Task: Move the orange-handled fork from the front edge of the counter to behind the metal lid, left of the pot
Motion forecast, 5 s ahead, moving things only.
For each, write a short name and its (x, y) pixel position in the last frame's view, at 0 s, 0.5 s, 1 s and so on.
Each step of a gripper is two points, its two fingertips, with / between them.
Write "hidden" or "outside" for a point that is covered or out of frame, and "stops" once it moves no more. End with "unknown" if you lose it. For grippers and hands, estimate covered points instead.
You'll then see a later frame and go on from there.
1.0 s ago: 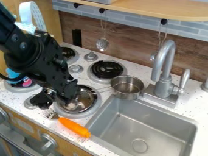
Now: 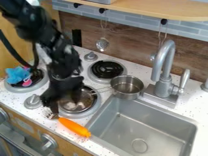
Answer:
orange-handled fork: (67, 123) (67, 123) (67, 123) (67, 123) (67, 123) (65, 120) (55, 102) (67, 83) (77, 76) (81, 75) (82, 76)
black robot gripper: (55, 114)/(77, 103) (56, 121)/(76, 109) (57, 128)/(75, 115) (59, 134)/(75, 121) (65, 136)/(79, 125) (65, 129)/(74, 121) (54, 112)/(63, 104) (66, 91)/(75, 84) (78, 83)/(85, 76) (83, 81)/(89, 74) (83, 82)/(89, 75)

